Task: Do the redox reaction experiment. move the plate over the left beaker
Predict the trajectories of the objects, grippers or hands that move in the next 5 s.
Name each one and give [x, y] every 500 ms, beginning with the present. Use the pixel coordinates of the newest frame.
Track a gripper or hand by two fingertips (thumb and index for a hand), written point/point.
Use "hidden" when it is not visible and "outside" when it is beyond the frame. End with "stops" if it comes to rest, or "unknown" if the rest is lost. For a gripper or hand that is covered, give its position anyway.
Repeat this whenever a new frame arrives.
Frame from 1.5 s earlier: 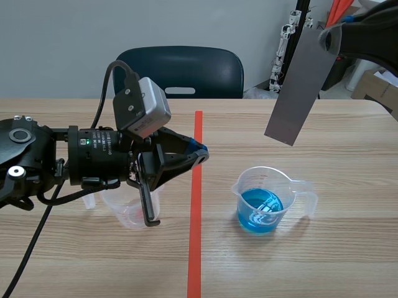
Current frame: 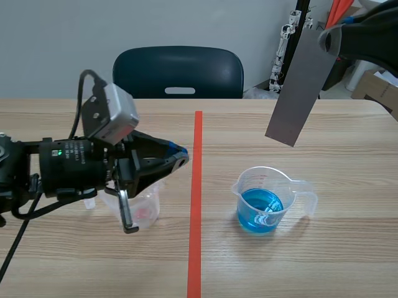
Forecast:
gray metal plate with orange tab: [303, 82] [267, 84] [230, 86] [190, 91] [137, 92] [113, 114] [119, 136] [129, 147] [130, 165] [155, 174] [155, 174]
hand on the left: outside outside outside outside outside outside outside outside [263, 6]/[259, 15] [138, 1]/[132, 11] [196, 17]/[187, 23]
robot's left gripper: [181, 149]/[181, 149] [62, 185]/[62, 185] outside outside [42, 297]/outside [30, 275]/[79, 294] [27, 256]/[77, 276] [12, 254]/[64, 269] [6, 253]/[72, 271] [12, 253]/[76, 274] [12, 253]/[76, 274]
robot's right gripper: [328, 37]/[328, 37] [309, 28]/[309, 28] [255, 35]/[255, 34] [196, 51]/[197, 50] [136, 50]/[137, 49] [107, 77]/[108, 76] [109, 105]/[110, 105] [123, 118]/[123, 118] [125, 141]/[126, 140] [117, 159]/[147, 113] [117, 158]/[147, 113]

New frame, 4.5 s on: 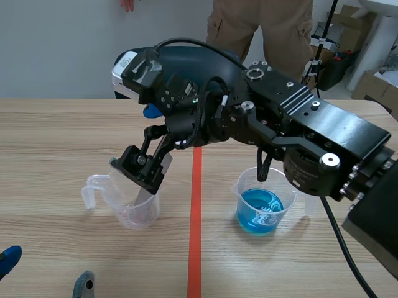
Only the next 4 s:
hand on the left: [138, 1]/[132, 11] [196, 17]/[187, 23] [253, 13]/[246, 20] [288, 9]/[282, 17] outside [382, 16]/[379, 25] outside outside outside
robot's right gripper: [117, 159]/[147, 113] [117, 158]/[147, 113] [106, 130]/[142, 81] [114, 123]/[150, 76] stops

